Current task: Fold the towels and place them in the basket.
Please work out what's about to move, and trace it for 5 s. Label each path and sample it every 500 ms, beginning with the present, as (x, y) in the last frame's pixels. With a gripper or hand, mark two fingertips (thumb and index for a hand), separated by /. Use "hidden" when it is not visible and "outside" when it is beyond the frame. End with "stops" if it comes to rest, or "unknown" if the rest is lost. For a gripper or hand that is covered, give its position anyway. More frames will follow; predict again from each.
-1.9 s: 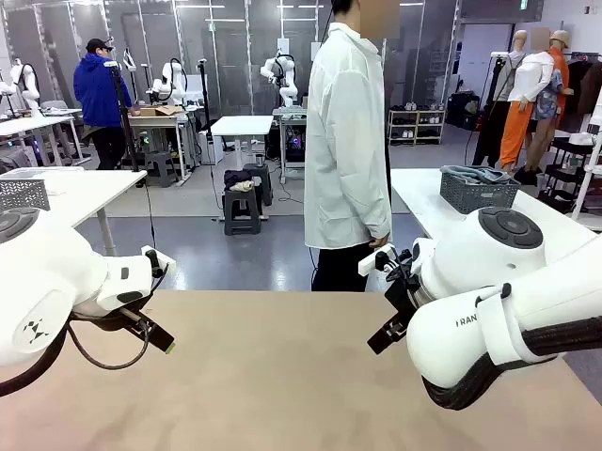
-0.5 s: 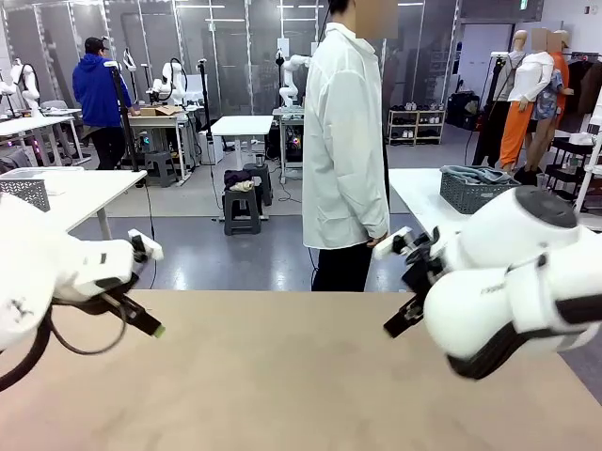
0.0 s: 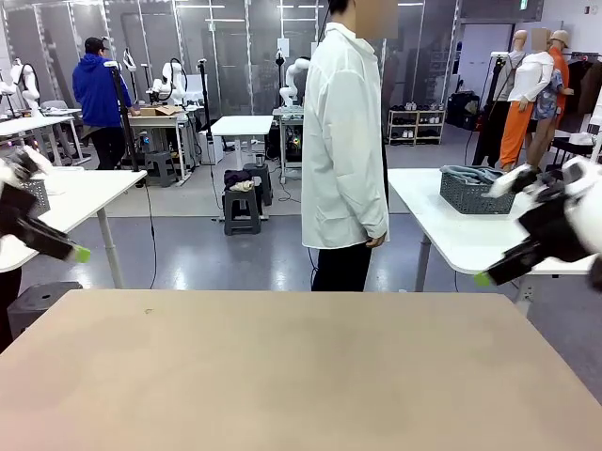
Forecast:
dark gray basket: (479, 193) (479, 193) (479, 193) (479, 193) (479, 193) (479, 193) (479, 193) (475, 178) (470, 160) (465, 142) (476, 134)
light blue towel: (476, 175) (476, 175) (476, 175) (476, 175) (476, 175) (476, 175) (476, 175) (469, 164) (460, 150) (451, 136) (436, 176)
beige towel: hidden hidden hidden hidden hidden hidden hidden hidden hidden (455, 137) (452, 158)
hand on the left: (383, 241)/(370, 247) (384, 241)/(371, 247) (385, 243)/(372, 249) (388, 249)/(374, 255) (390, 257)/(377, 263) (396, 252)/(384, 257) (469, 196)/(461, 206) (483, 169)/(478, 181) (480, 153)/(477, 165) (476, 137)/(475, 149) (485, 131)/(487, 138)
hand on the right: outside outside outside outside outside outside (457, 162)/(464, 166) (454, 150)/(460, 154) (451, 134)/(456, 139) (447, 119)/(451, 123) (451, 116)/(456, 118)
robot's left gripper: (84, 255)/(63, 237) (13, 205)/outside outside outside outside outside outside outside outside outside outside
robot's right gripper: (509, 257)/(483, 277) (593, 203)/(573, 226) outside outside outside outside outside outside outside stops

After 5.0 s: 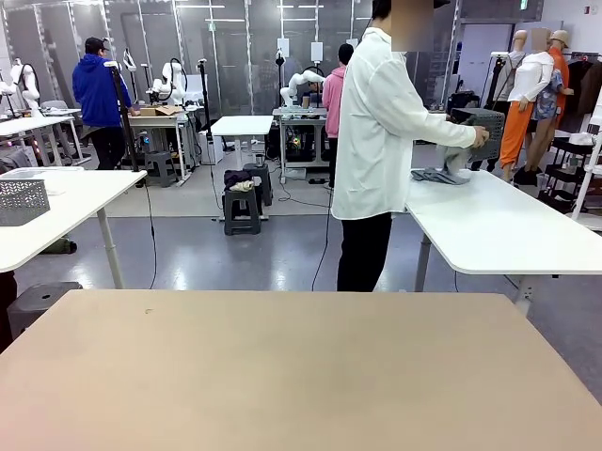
dark gray basket: (476, 134) (476, 126) (477, 114) (474, 156) (489, 197) (561, 224) stops
light blue towel: (436, 176) (433, 176) (433, 172) (436, 169) (438, 167) (438, 167) (438, 167) (438, 167) (435, 166) (420, 171) (405, 175)
green towel: (463, 139) (449, 158) (445, 166) (445, 166) (445, 166) (445, 166) (445, 166) (445, 166) (446, 167) (449, 168) (453, 170)
beige towel: (452, 158) (445, 179) stops
pale green towel: hidden hidden (450, 158) (450, 159) (450, 160) (450, 160) (450, 160) (450, 160) (448, 161) (441, 166) (435, 171)
hand on the left: (485, 131)/(487, 138) (486, 122)/(490, 128) (482, 109)/(485, 115) (469, 146)/(470, 156) (440, 189)/(438, 202) (364, 245)/(358, 256) (374, 247)/(368, 258) (405, 248)/(395, 258) (420, 213)/(414, 220) (417, 174)/(414, 183) (413, 136)/(414, 146)
hand on the right: (451, 116)/(456, 118) (451, 112)/(456, 114) (452, 101)/(458, 102) (457, 137)/(462, 141) (475, 172)/(481, 176) (534, 196)/(545, 198) (523, 195)/(534, 197) (457, 185)/(465, 189) (430, 152)/(434, 154) (419, 136)/(425, 138) (409, 120)/(416, 123)

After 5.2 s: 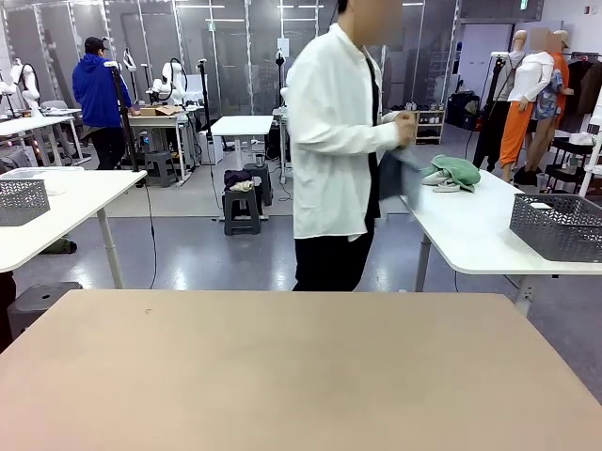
light blue towel: (399, 177) (347, 202) (296, 227) (279, 260) (277, 297) (270, 330) (264, 364) (262, 371) stops
hand on the left: (412, 120)/(414, 131) (329, 154)/(332, 165) (246, 188)/(249, 199) (194, 181)/(192, 195) (190, 188)/(184, 204) (203, 223)/(198, 239) (217, 259)/(212, 273) (233, 272)/(230, 283) (297, 270)/(289, 280) (357, 245)/(345, 256) (398, 216)/(390, 225)
hand on the right: (404, 114)/(412, 116) (375, 150)/(376, 158) (345, 187)/(341, 199) (356, 177)/(348, 186) (370, 183)/(367, 190) (369, 221)/(374, 230) (368, 259)/(381, 269) (370, 234)/(378, 241) (372, 214)/(377, 221) (412, 179)/(418, 182) outside
robot's left gripper: outside outside outside outside outside outside outside outside outside (26, 234)/(43, 196) (68, 316)/(82, 266)
robot's right gripper: outside outside outside outside outside outside outside outside outside (540, 145)/(556, 187) (455, 252)/(466, 298)

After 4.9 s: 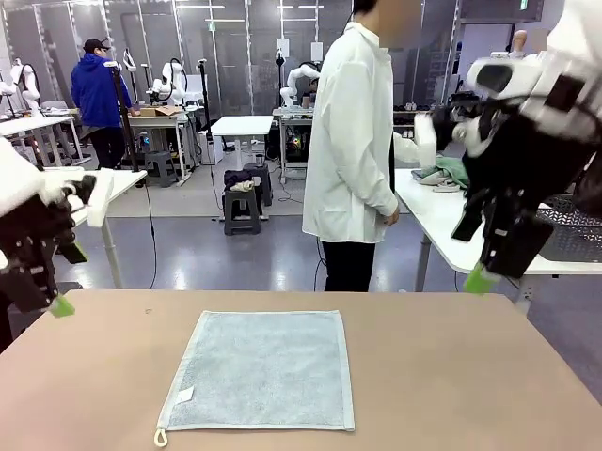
green towel: (454, 171) (454, 171) (451, 169) (438, 146) (427, 161) (425, 169) (424, 176) (423, 189) (422, 195) (463, 174) (480, 158)
hand on the left: (397, 216)/(388, 225) (404, 218)/(396, 226) (418, 222)/(408, 231) outside (439, 150)/(439, 160) (443, 160)/(444, 169) (445, 170)/(445, 180) (443, 178)/(442, 190) (448, 182)/(444, 192) (494, 149)/(493, 160) (501, 136)/(500, 146)
hand on the right: outside outside outside (446, 101)/(452, 106) (433, 126)/(440, 129) (432, 129)/(438, 133) (428, 134)/(435, 138) (418, 151)/(423, 155) outside (457, 133)/(463, 138) (456, 121)/(462, 126)
robot's left gripper: (66, 310)/(82, 262) (70, 316)/(84, 267) (81, 323)/(98, 273) (140, 382)/(156, 332) (158, 414)/(175, 363) (169, 431)/(186, 381) (170, 427)/(186, 376) (168, 433)/(185, 383) (164, 437)/(180, 390) (160, 446)/(176, 399) outside/(175, 409)
robot's right gripper: (459, 243)/(471, 289) (453, 251)/(464, 298) (442, 256)/(452, 304) (385, 338)/(386, 392) (351, 383)/(351, 441) (340, 391)/(341, 447) (341, 388)/(341, 444) (343, 396)/outside (344, 402)/outside (347, 406)/outside (348, 413)/outside

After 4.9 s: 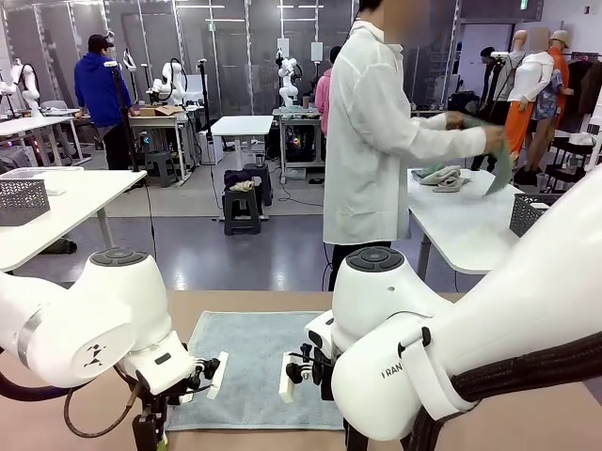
light blue towel: (262, 371) (262, 371) (262, 371) (262, 371) (262, 371) (262, 371) (262, 371) (262, 371) (262, 371) (262, 371) (263, 359)
green towel: (487, 153) (451, 176) (456, 187) (460, 198) (462, 207) (455, 206) (448, 206) (452, 205) stops
hand on the left: (503, 134)/(501, 145) (493, 142)/(493, 150) (478, 168)/(477, 176) (463, 194)/(462, 203) (449, 213)/(448, 222) (444, 205)/(441, 214) (438, 197)/(435, 207) (483, 190)/(482, 199) (490, 202)/(486, 211) (483, 207)/(481, 217) (447, 197)/(444, 207)
hand on the right: (458, 118)/(465, 123) (447, 133)/(453, 136) outside outside outside outside outside (454, 172)/(460, 175) (454, 172)/(460, 175) outside outside
robot's left gripper: outside/(175, 406) (162, 448)/(175, 409) (162, 448)/(175, 409) (163, 444)/(174, 410) (165, 439)/(174, 411) (167, 434)/(174, 411) (170, 426)/(173, 418) (171, 422)/(172, 418) (171, 422)/(172, 418) (172, 419)/(173, 414) (183, 374)/(184, 370)
robot's right gripper: (348, 410)/outside (348, 417)/outside (350, 418)/outside (347, 421)/outside (346, 423)/(346, 447) (347, 423)/(347, 446) (346, 426)/(346, 439) (346, 430)/(346, 433) (346, 427)/(347, 430) (346, 427)/(346, 429) (341, 384)/(341, 386)

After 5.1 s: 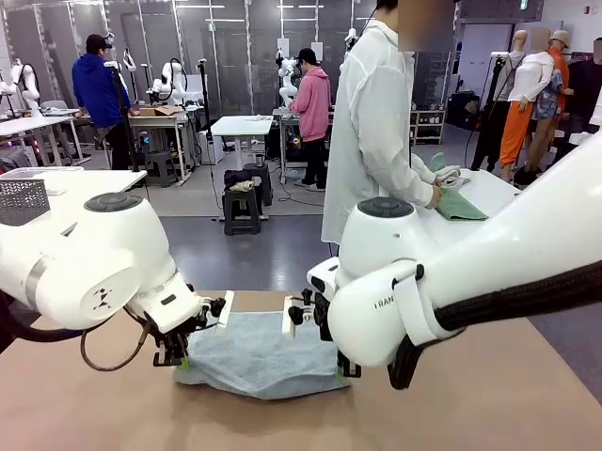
light blue towel: (263, 356) (264, 349) (264, 350) (264, 343) (264, 337) stops
green towel: (455, 206) (442, 191) (445, 191) hidden hidden hidden hidden hidden (478, 239) stops
hand on the left: (440, 195)/(436, 205) (435, 187)/(432, 196) (433, 191)/(428, 201) outside outside outside outside outside (490, 241)/(484, 252) outside outside
hand on the right: outside (430, 167)/(436, 171) (445, 162)/(452, 166) outside outside outside outside outside outside outside outside
robot's left gripper: (184, 366)/(185, 362) (188, 346)/(189, 343) (189, 347)/(190, 343) (194, 322)/(195, 319) (202, 313)/(203, 310) (200, 312)/(200, 310) (200, 320)/(200, 311) (196, 314)/(196, 291) (183, 296)/(187, 269) (144, 289)/(154, 262) (146, 295)/(156, 270)
robot's right gripper: (340, 375)/(341, 376) (342, 347)/(342, 349) (341, 349)/(341, 350) (341, 327)/(341, 328) (334, 309)/(334, 311) (339, 310)/(339, 312) (338, 311)/(338, 315) (336, 293)/(336, 313) (342, 279)/(340, 306) (363, 272)/(347, 297) (357, 302)/(331, 315)

